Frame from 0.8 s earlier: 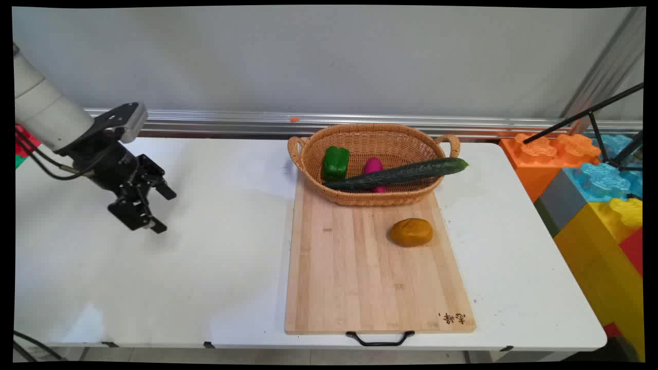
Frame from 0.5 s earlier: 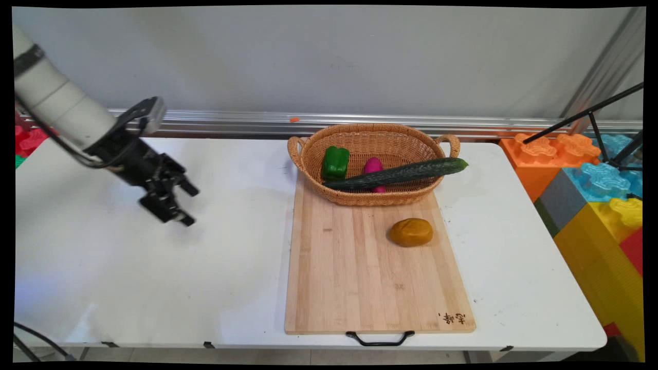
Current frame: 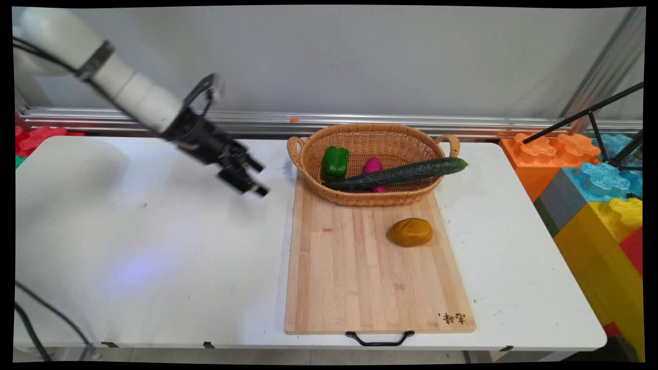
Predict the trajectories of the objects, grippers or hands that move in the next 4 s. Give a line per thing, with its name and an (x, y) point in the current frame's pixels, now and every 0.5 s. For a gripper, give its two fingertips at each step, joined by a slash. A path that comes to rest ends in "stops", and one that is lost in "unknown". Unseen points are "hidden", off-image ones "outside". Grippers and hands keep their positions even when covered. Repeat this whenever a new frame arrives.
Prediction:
long green cucumber: (397, 175) (397, 175) (397, 175) (397, 175) (397, 175) (397, 161) (399, 153) (401, 174) (383, 237)
purple sweet potato: (375, 175) (375, 175) (375, 175) (375, 175) (374, 174) (383, 167) (389, 161) stops
black robot gripper: (261, 169)/(265, 193) (315, 144)/(322, 168) (364, 135)/(373, 158) (389, 147)/(396, 171) (397, 163)/(400, 181) (399, 151)/(403, 167) (403, 145)/(407, 161) (404, 166)/(408, 184) (386, 229)/(389, 250)

